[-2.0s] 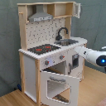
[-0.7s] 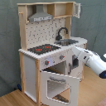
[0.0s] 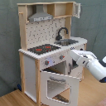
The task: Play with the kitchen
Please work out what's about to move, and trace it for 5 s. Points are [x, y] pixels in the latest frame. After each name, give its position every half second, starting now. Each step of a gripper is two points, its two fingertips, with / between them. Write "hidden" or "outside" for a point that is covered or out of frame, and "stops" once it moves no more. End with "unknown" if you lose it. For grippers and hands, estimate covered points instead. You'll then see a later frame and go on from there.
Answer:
gripper: [72, 48]/[80, 49] [71, 46]/[79, 47] [74, 37]/[82, 38] [81, 29]/[88, 32] [87, 22]/[93, 27] [93, 16]/[98, 23] [98, 10]/[101, 19] [103, 5]/[104, 15] outside outside/[104, 13] outside/[103, 17]

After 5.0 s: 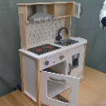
white toy microwave door with window: [77, 10] [77, 10] [77, 10] [77, 10] [77, 10] [77, 10] [77, 10] [77, 10] [77, 10] [75, 10] [73, 10]
gripper: outside/[103, 17] outside/[102, 19] outside/[103, 19] outside outside outside [104, 5]/[104, 5] [97, 6]/[97, 6] [92, 8]/[92, 8] [84, 10]/[84, 10] [79, 10]/[79, 10]

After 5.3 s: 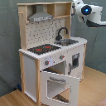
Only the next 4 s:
white toy microwave door with window: [72, 10] [70, 10] [67, 10] [66, 10] [64, 10] stops
gripper: [76, 10]/[76, 10] [71, 10]/[71, 10] [67, 10]/[67, 10] [64, 9]/[64, 9] [61, 8]/[61, 8] [62, 7]/[62, 7] [65, 6]/[65, 6] [69, 3]/[69, 3] outside/[71, 7]

